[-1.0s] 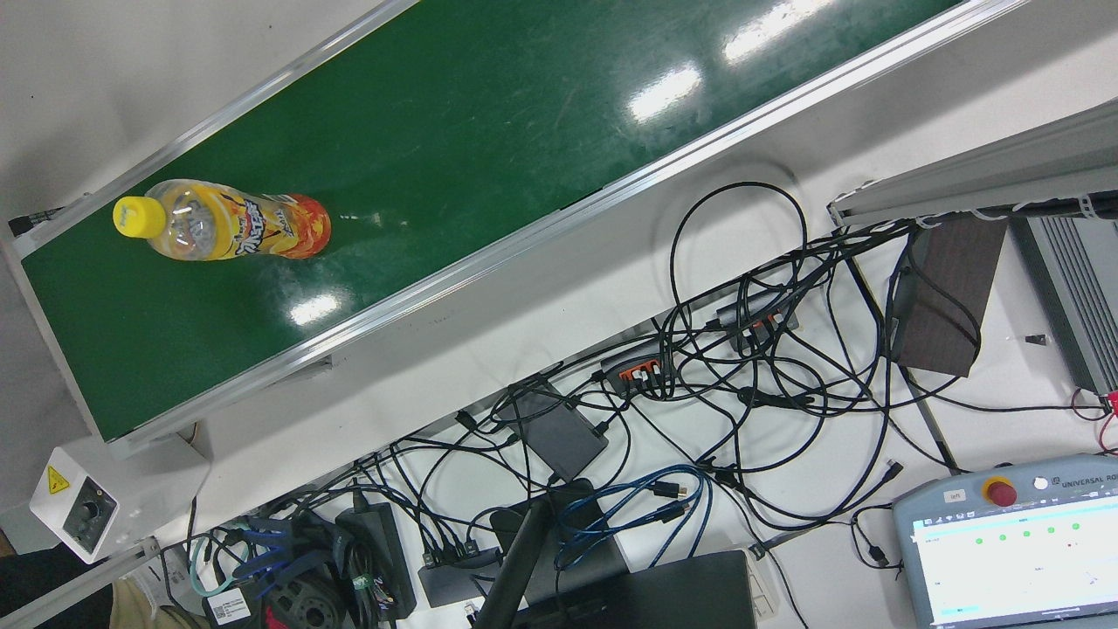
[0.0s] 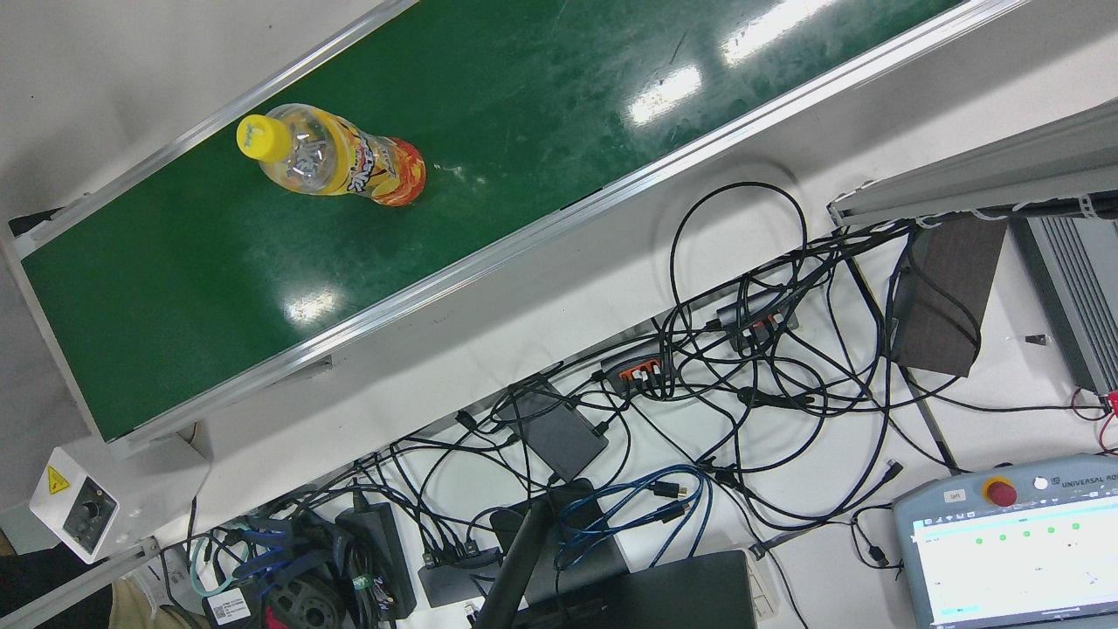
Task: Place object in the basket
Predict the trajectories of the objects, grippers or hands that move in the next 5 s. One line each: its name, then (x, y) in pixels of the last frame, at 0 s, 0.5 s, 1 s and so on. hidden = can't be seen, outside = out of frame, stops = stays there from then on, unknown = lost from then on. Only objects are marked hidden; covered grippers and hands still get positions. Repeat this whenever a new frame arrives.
iced tea bottle with yellow cap: (334, 155) (398, 116) (463, 77) (535, 42) (612, 11) (683, 4) (742, 2) hidden hidden hidden hidden

